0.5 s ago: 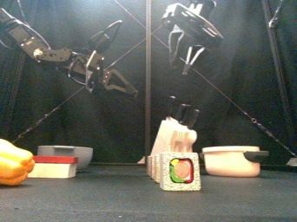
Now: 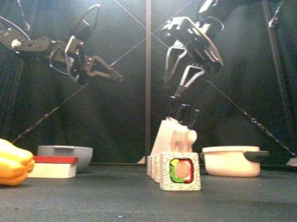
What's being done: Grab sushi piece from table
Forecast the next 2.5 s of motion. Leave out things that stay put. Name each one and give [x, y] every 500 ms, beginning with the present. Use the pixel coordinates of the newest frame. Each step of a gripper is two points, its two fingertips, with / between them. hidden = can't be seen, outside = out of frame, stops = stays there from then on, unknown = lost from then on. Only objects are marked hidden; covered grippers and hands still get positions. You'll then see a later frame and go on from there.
robot's left gripper: [110, 71]/[110, 68] [101, 65]/[101, 63] [95, 71]/[95, 68] [88, 63]/[87, 60] [88, 65]/[87, 61] [88, 66]/[87, 63]
robot's right gripper: [166, 80]/[179, 93] [165, 109]/[173, 114] [164, 132]/[171, 132] [155, 141]/[163, 140] [157, 148]/[165, 146] [153, 152]/[161, 150]

